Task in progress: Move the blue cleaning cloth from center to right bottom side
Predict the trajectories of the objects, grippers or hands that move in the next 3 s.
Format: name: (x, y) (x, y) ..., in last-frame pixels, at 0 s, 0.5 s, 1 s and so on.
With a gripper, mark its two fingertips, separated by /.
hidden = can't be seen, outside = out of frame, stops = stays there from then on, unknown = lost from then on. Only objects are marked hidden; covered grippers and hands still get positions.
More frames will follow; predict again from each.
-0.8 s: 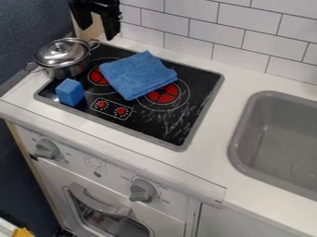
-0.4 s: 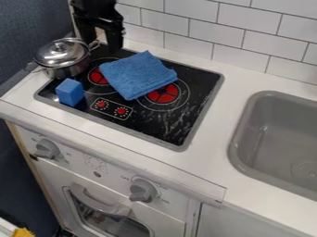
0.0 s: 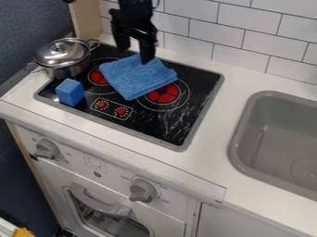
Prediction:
blue cleaning cloth: (138, 75) (138, 75) (138, 77) (147, 90) (158, 103) (168, 115) (173, 122)
black robot gripper: (123, 50)/(146, 63) (138, 67)/(161, 81) (141, 73)/(164, 86) (151, 86)/(176, 100) (163, 99)/(190, 115) (175, 111)/(202, 128) (181, 118)/(210, 136)

